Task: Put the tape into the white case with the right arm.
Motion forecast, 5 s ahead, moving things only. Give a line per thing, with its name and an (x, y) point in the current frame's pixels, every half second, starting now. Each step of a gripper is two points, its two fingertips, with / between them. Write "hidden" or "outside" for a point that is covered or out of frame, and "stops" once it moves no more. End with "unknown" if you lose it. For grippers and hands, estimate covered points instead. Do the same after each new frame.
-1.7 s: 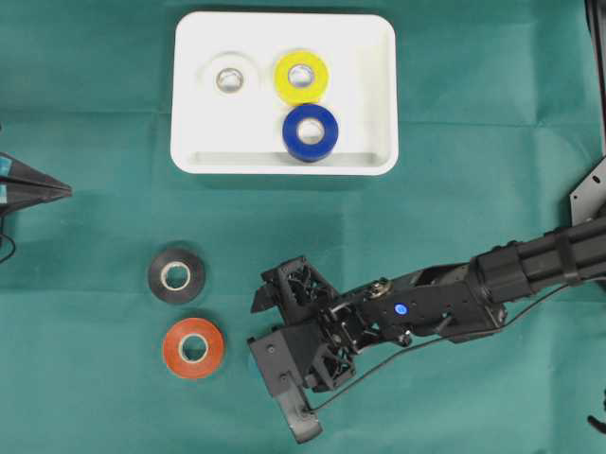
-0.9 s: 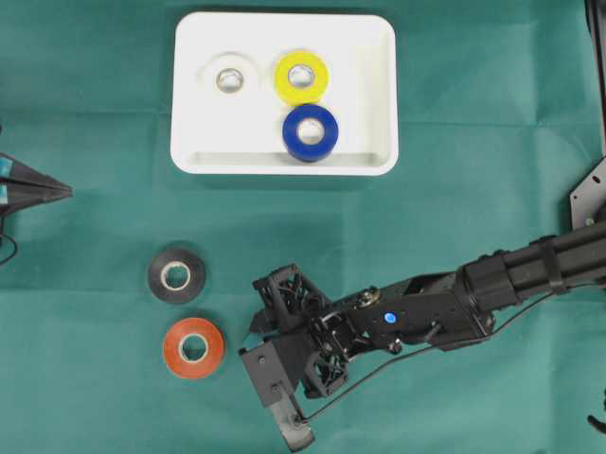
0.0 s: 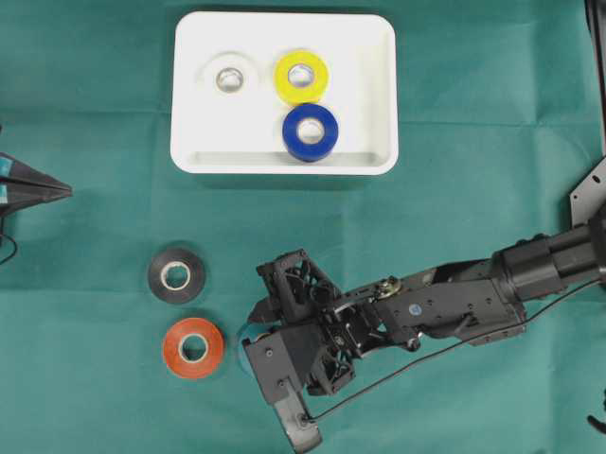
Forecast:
teal tape roll: (264, 348) (247, 273) (234, 162) (232, 131) (226, 127) (222, 125) stops
robot's right gripper: (263, 330)/(262, 323) (249, 258)/(248, 251) (241, 144)/(242, 138) (241, 111)/(242, 105) (241, 118)/(248, 86) (270, 132)/(277, 95) (356, 151)/(363, 113) (422, 173)/(427, 135) (474, 183)/(481, 146) (494, 187)/(501, 151) (499, 249)/(493, 210)

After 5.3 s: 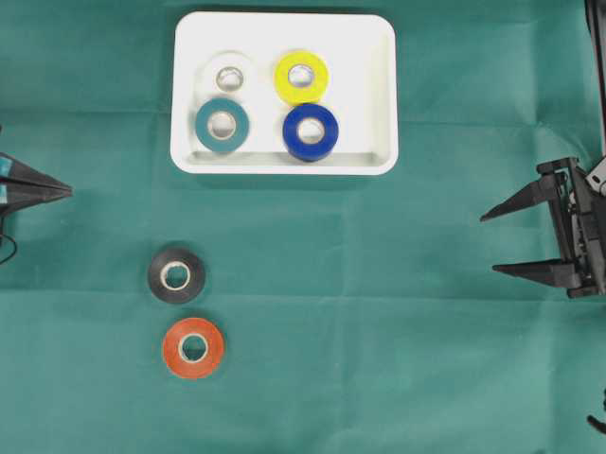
red tape roll: (193, 348) (193, 348) (193, 348) (193, 348) (193, 348) (193, 348) (193, 348) (193, 348) (194, 346) (195, 342) (188, 327)
robot's right gripper: (501, 262)/(493, 224) (484, 266)/(476, 228) (414, 292)/(403, 254) (314, 334)/(301, 297) (244, 359)/(232, 321) (213, 378)/(200, 340) (211, 376)/(200, 339) (210, 383)/(200, 347) (206, 367)/(204, 360) (204, 365)/(203, 357) (201, 352)/(199, 344)

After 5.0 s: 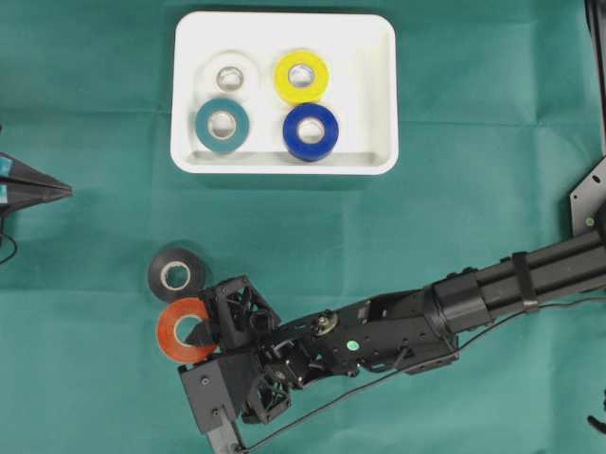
red tape roll: (188, 330) (179, 262) (185, 129) (244, 105) (304, 81) (351, 64) (349, 74) (348, 86) (347, 95) stops
robot's right gripper: (201, 353)/(199, 345) (189, 289)/(189, 282) (190, 153)/(191, 145) (212, 91)/(214, 84) (307, 80)/(309, 73) (357, 83)/(359, 76) (352, 89)/(359, 68) (359, 110)/(374, 62) (420, 132)/(437, 83) (466, 150)/(482, 101) (467, 170)/(478, 119)

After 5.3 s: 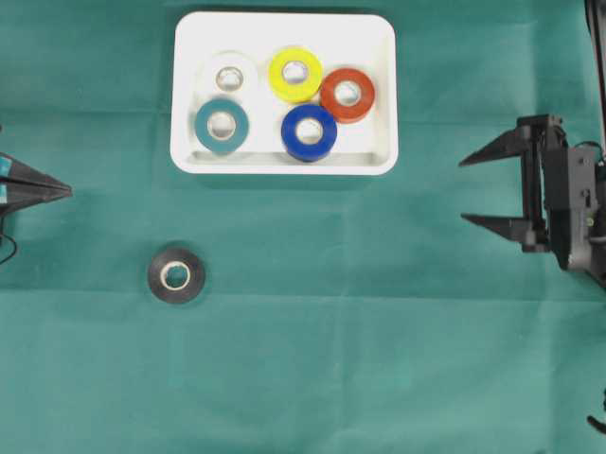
black tape roll: (176, 275) (176, 275) (176, 275) (176, 275) (176, 275) (176, 275) (176, 275) (176, 275) (177, 271) (168, 258) (162, 217)
robot's right gripper: (471, 216)/(473, 164) (464, 230)/(462, 179) (372, 252)/(365, 199) (269, 280)/(259, 226) (215, 296)/(205, 242) (185, 310)/(176, 265) (191, 303)/(186, 260) (184, 306)/(183, 275) (182, 290)/(183, 283) (175, 280)/(176, 272) (167, 240)/(168, 233)

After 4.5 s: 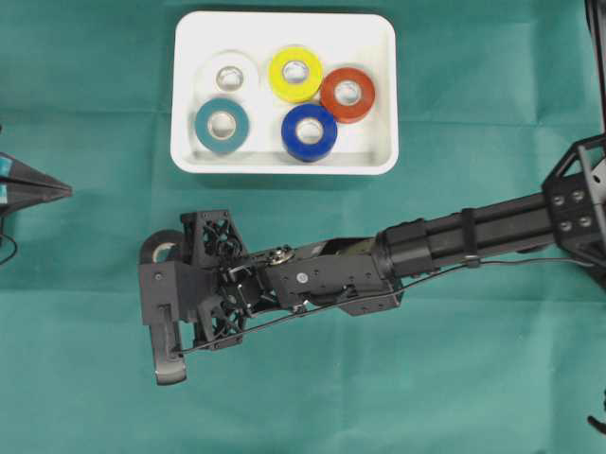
black tape roll: (168, 258) (162, 216) (174, 128) (240, 109) (316, 106) (338, 112) (346, 125) (351, 137) stops
robot's right gripper: (175, 279)/(175, 272) (167, 240)/(168, 232) (173, 149)/(175, 142) (240, 129)/(243, 123) (316, 128)/(318, 122) (345, 136)/(347, 129) (342, 156)/(354, 107) (379, 161)/(392, 111) (446, 171)/(458, 121) (501, 176)/(515, 127) (502, 178)/(516, 129)

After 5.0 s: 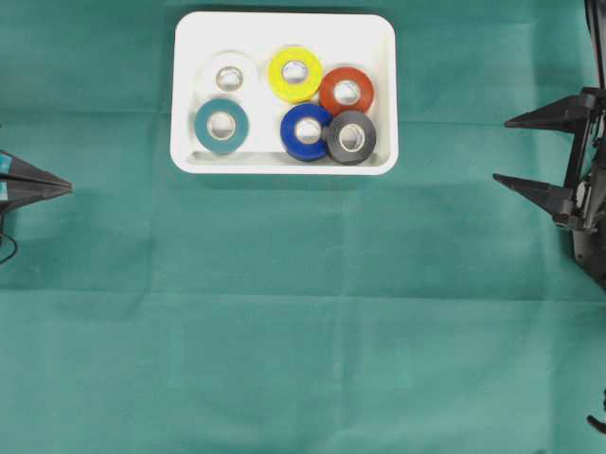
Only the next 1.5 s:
robot's right gripper: (503, 177)/(516, 128) (500, 205)/(505, 154) (502, 226)/(501, 172) (504, 233)/(502, 181)

